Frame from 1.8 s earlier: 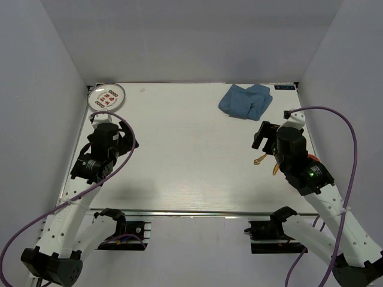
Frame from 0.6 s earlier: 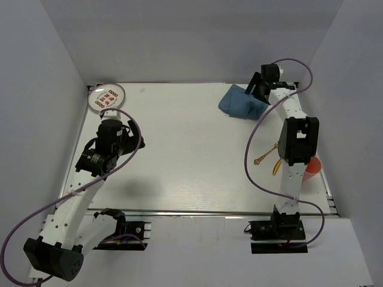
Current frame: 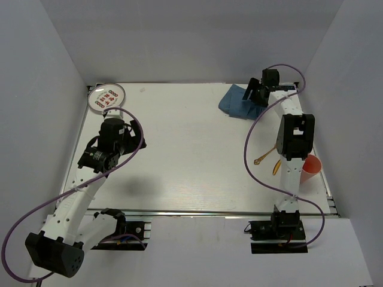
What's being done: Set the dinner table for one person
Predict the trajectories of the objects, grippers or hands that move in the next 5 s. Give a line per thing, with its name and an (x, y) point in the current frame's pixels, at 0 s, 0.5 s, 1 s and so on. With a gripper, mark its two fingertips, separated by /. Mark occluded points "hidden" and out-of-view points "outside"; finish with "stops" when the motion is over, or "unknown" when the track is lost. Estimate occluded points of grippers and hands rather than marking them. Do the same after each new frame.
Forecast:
blue cloth placemat: (245, 102) (245, 102) (242, 103) (216, 119) (187, 140) (187, 141) (187, 142) (187, 142) (187, 141) (189, 131) (197, 107)
robot's right gripper: (244, 99)/(256, 104) (246, 97)/(255, 100) (245, 100)/(245, 100) (210, 102)/(210, 102) (192, 159)/(202, 156) (192, 121)/(205, 120) (201, 125)/(211, 123) (201, 126)/(207, 126) (199, 124)/(206, 123) (201, 127)/(201, 127) (205, 66)/(205, 66)

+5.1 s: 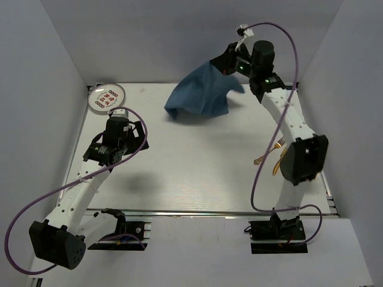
blue cloth placemat: (202, 93) (204, 116) (205, 127) (205, 127) (204, 126) (202, 122) (200, 116) (198, 115) (201, 115) stops
robot's left gripper: (127, 146)/(146, 141) (125, 146)/(145, 140) (135, 148)/(152, 137) (152, 116)/(166, 107) (157, 111)/(157, 111) (150, 133)/(150, 133) (156, 143)/(169, 135) (153, 136)/(169, 128) (149, 133)/(165, 124) (136, 124)/(149, 112) (109, 127)/(112, 110)
robot's right gripper: (210, 62)/(210, 62) (208, 137)/(210, 135) (208, 154)/(217, 150) (199, 164)/(211, 164) (198, 169)/(207, 169) (216, 143)/(216, 143) (225, 123)/(241, 128) (218, 132)/(234, 136) (224, 130)/(240, 133) (210, 127)/(226, 127) (198, 160)/(204, 154)

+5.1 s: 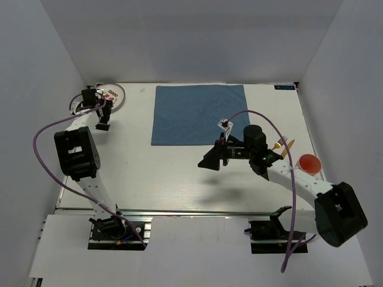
white plate with red pattern: (107, 97) (107, 97) (108, 97) (136, 96) (181, 88) (200, 108) (200, 112) stops
robot's left gripper: (108, 124)/(111, 107) (105, 117)/(106, 105) (105, 110)/(105, 110) (112, 109)/(112, 109) (171, 99)/(171, 99) (185, 114)/(185, 114) (183, 120)/(190, 112) (162, 121)/(174, 109) (139, 140)/(155, 130) (139, 141)/(156, 133) (141, 142)/(158, 134)
robot's right gripper: (198, 164)/(203, 157) (201, 168)/(205, 158) (202, 163)/(208, 153) (209, 161)/(217, 150) (222, 147)/(237, 147) (226, 149)/(240, 149) (225, 149)/(240, 150) (242, 137)/(260, 144) (292, 134)/(308, 148) (296, 148)/(310, 162) (299, 158)/(300, 159)

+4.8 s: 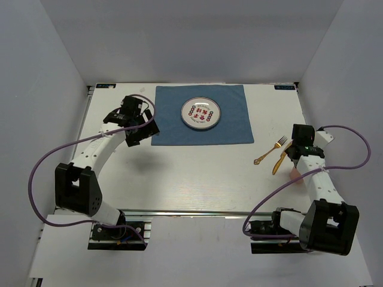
pink cup: (306, 168) (305, 163) (261, 116) (237, 85) (235, 81) stops
robot's left gripper: (140, 142)/(157, 134) (142, 142)/(159, 134) (136, 133)/(154, 125) (132, 142)/(151, 136) (131, 139)/(150, 134) (132, 139)/(151, 135) (131, 141)/(150, 136) (115, 145)/(135, 136) (116, 150)/(135, 143) stops
robot's right gripper: (295, 154)/(302, 161) (301, 153)/(302, 154) (260, 102)/(260, 102) (229, 81)/(229, 81) (228, 82)/(229, 82) (220, 83)/(235, 79) (228, 67)/(245, 66) (267, 109)/(284, 119) (273, 154)/(288, 165) (271, 163)/(284, 171) (275, 164)/(277, 165)

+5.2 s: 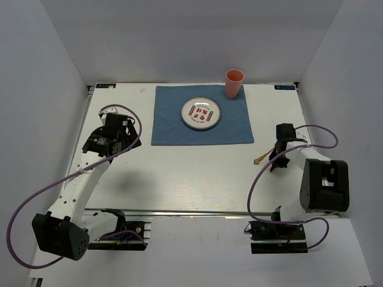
gold knife: (281, 155) (285, 153) (255, 129) (239, 116) (238, 119) stops
gold fork: (271, 150) (271, 150) (271, 150) (271, 150) (271, 150) (271, 150) (271, 150) (271, 150) (271, 150) (271, 150) (211, 125)
robot's right gripper: (275, 164)/(277, 166) (279, 162)/(281, 163) (252, 136)/(254, 137) (238, 126)/(241, 126) (237, 131)/(240, 130) (236, 131)/(239, 131) (235, 130)/(240, 130) (233, 118)/(250, 121) (262, 149)/(275, 159) (270, 152)/(270, 152) (220, 116)/(220, 116)

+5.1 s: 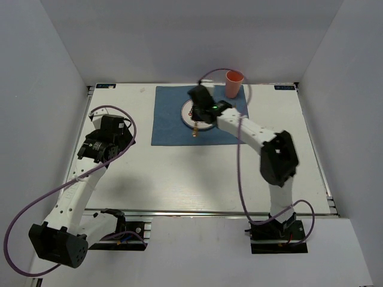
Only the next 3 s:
gold fork: (196, 118) (167, 127) (168, 124) stops
robot's left gripper: (107, 149)/(127, 139) (105, 149)/(124, 138) (106, 149)/(125, 138) (107, 149)/(126, 138) (107, 149)/(127, 138) (107, 149)/(127, 138) (101, 146)/(121, 135)
robot's right gripper: (197, 115)/(197, 115) (168, 128)/(168, 128) (169, 124)/(169, 124) (168, 124)/(168, 124) (168, 124)/(168, 124) (162, 115)/(172, 117) (216, 113)/(238, 112)

